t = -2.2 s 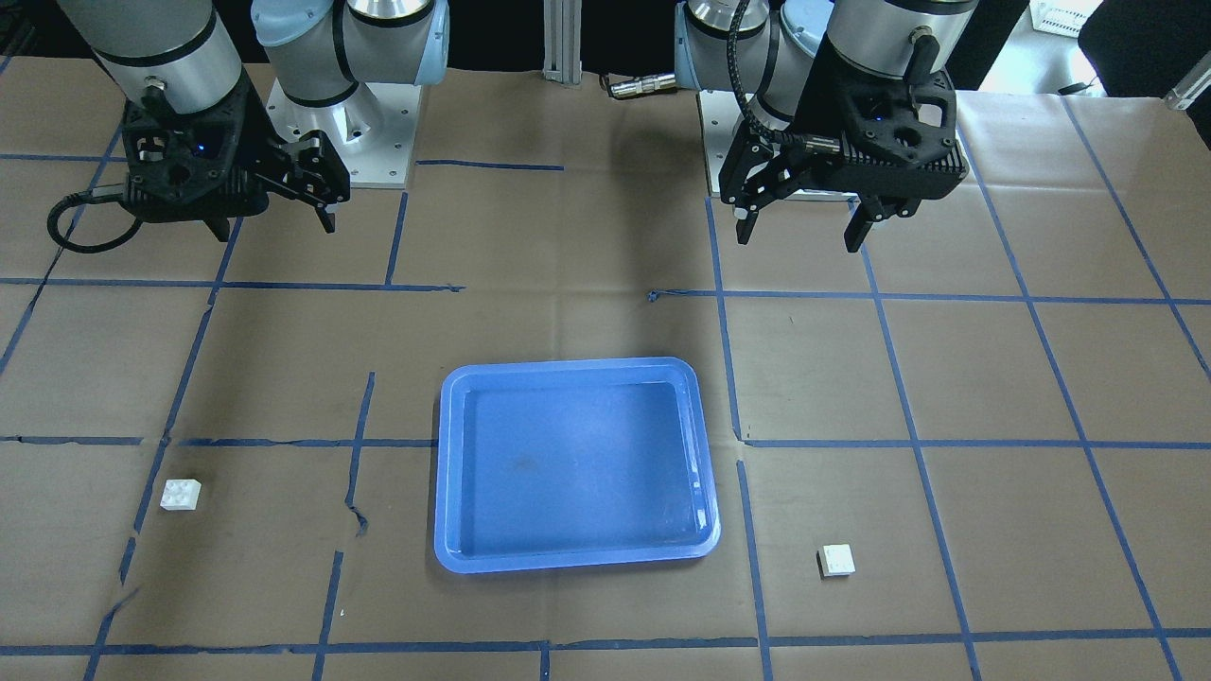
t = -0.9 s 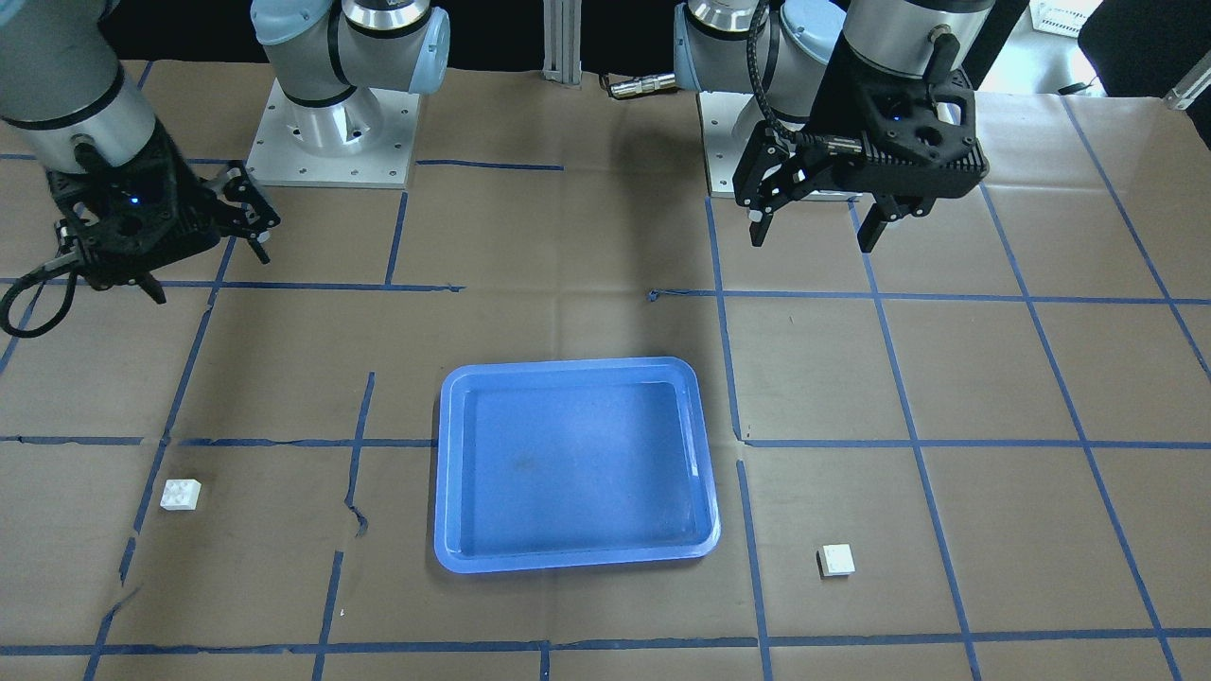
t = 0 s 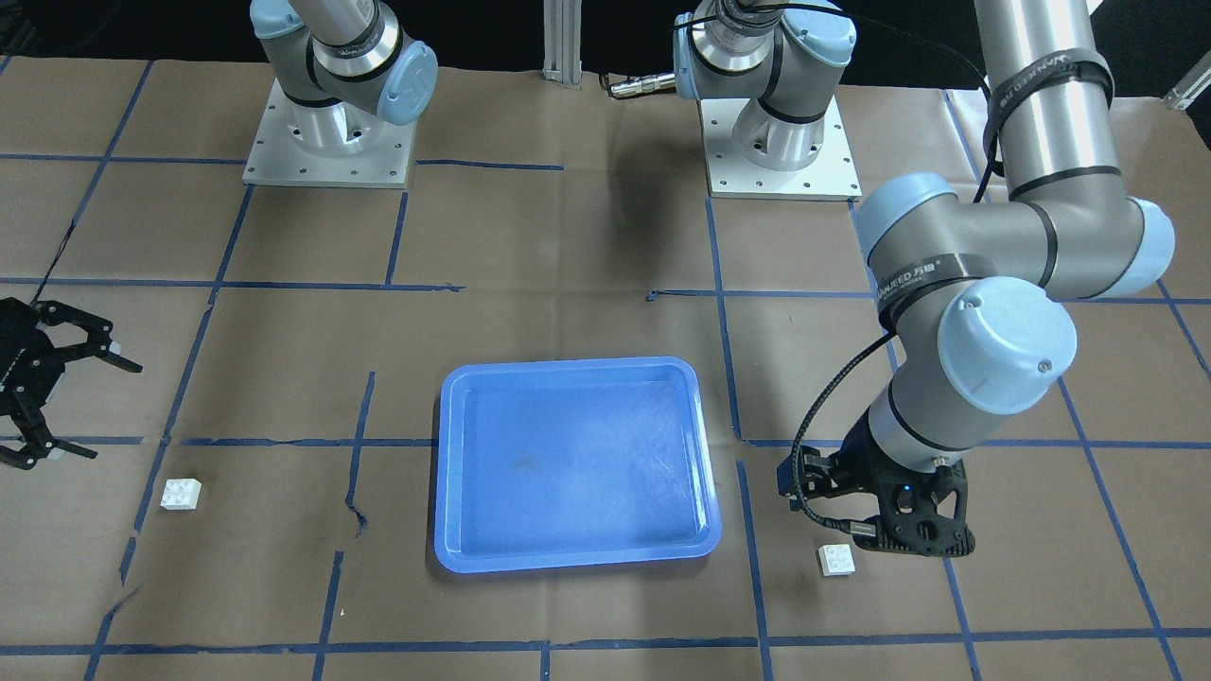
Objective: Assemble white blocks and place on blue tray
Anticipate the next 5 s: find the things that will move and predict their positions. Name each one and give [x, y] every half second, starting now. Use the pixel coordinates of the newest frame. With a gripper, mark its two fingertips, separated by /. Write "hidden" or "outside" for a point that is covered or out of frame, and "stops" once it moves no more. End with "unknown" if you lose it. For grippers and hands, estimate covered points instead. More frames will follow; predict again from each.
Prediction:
white block: [180, 494] [180, 494] [180, 494] [180, 494] [176, 495] [173, 495] [177, 483] [184, 467] [189, 463] stops
white block: [836, 560] [836, 560] [836, 560] [833, 562] hidden hidden hidden hidden hidden hidden [592, 439]
robot's left gripper: [878, 509]/[796, 503] [870, 550]/[797, 545] [862, 567]/[795, 562] [841, 567]/[805, 564] [841, 569]/[812, 563] [710, 516]/[686, 497] [619, 468]/[613, 442] [601, 456]/[602, 431] [589, 451]/[589, 426] [585, 453]/[586, 426] [588, 464]/[588, 411]
robot's right gripper: [139, 373]/[94, 450] [159, 433]/[128, 506] [185, 451]/[161, 520] [188, 455]/[168, 518] [190, 464]/[175, 512] [182, 482]/[173, 508] [166, 471]/[155, 499] [192, 452]/[182, 480] [198, 449]/[188, 477] stops

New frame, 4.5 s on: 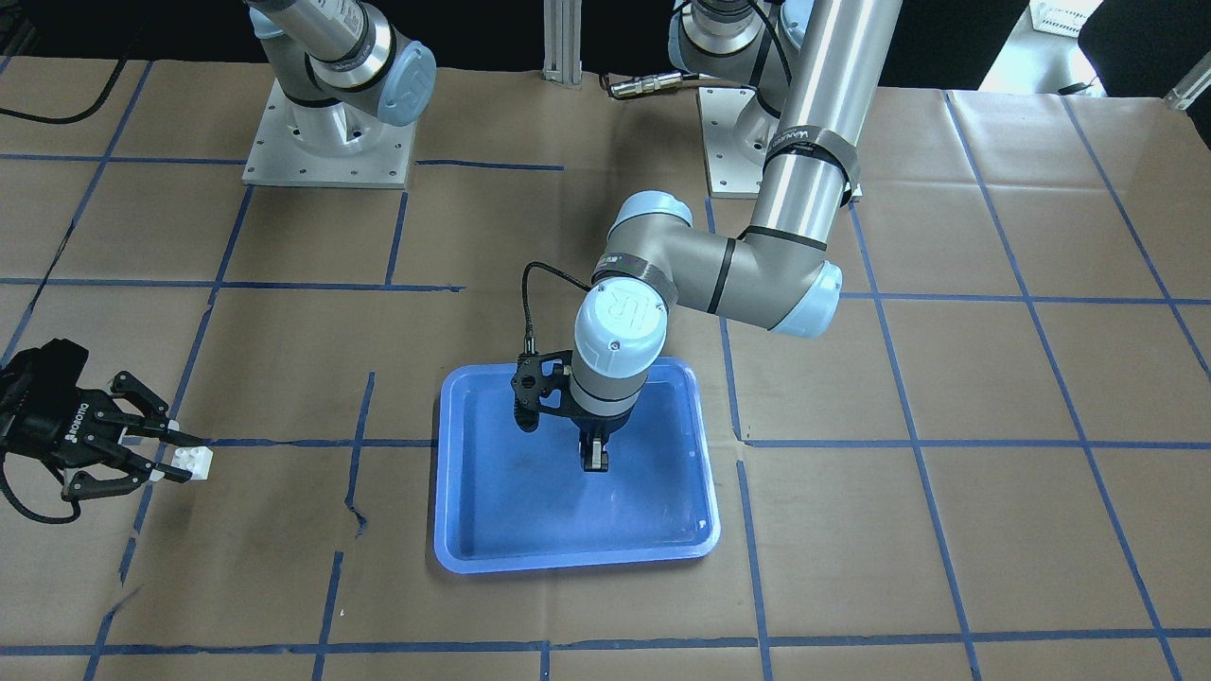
white block: [193, 462] [194, 460] [248, 455] [334, 448] [423, 449] [513, 450] [542, 447] [557, 442] stops
robot's left gripper: [585, 453]/[586, 426] [588, 464]/[588, 412] [649, 387]/[640, 326] [733, 271]/[707, 204] [798, 255]/[719, 204] [843, 241]/[745, 231] [843, 228]/[747, 230] stops
robot's right gripper: [200, 448]/[191, 476] [203, 447]/[193, 475] [223, 445]/[214, 473] [346, 432]/[341, 460] [472, 423]/[471, 450] [525, 434]/[525, 459] [554, 440]/[553, 464] [563, 430]/[563, 454] [570, 427]/[569, 451] stops

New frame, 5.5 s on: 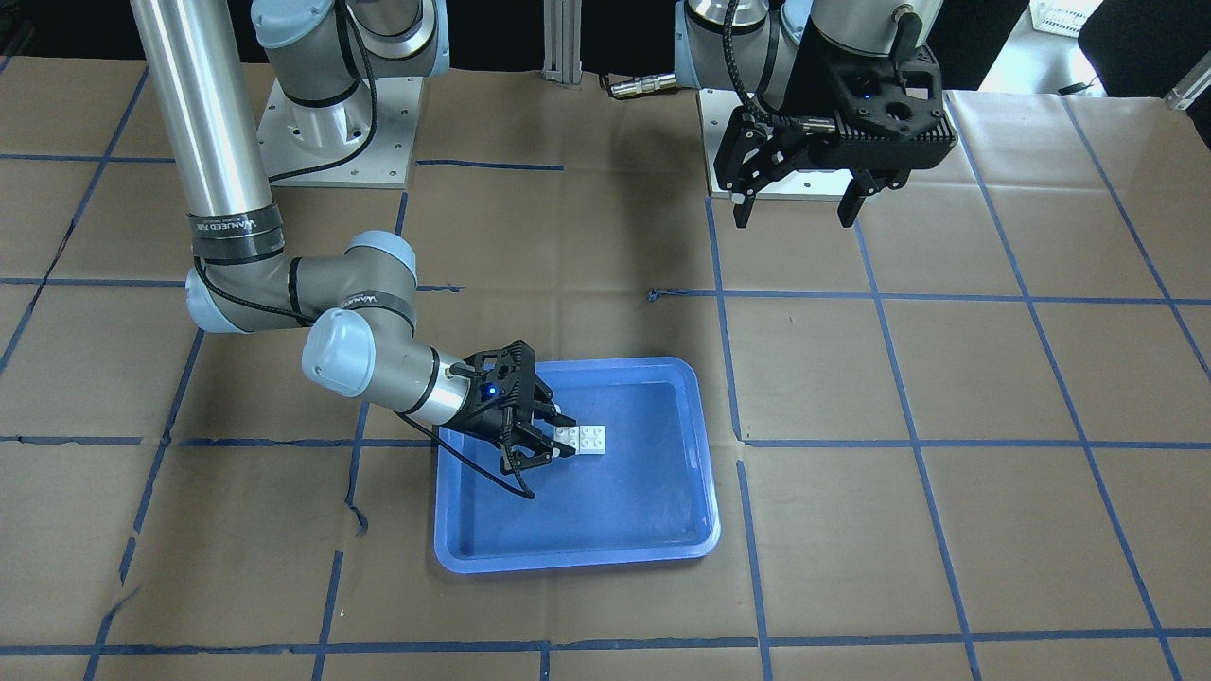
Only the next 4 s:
robot's right gripper: [572, 427]/[571, 452] [573, 424]/[572, 451] [572, 417]/[571, 457] [562, 418]/[552, 485] [502, 407]/[466, 475] [378, 376]/[304, 426] [333, 283]/[239, 294] [326, 235]/[232, 227] [327, 232]/[232, 222]

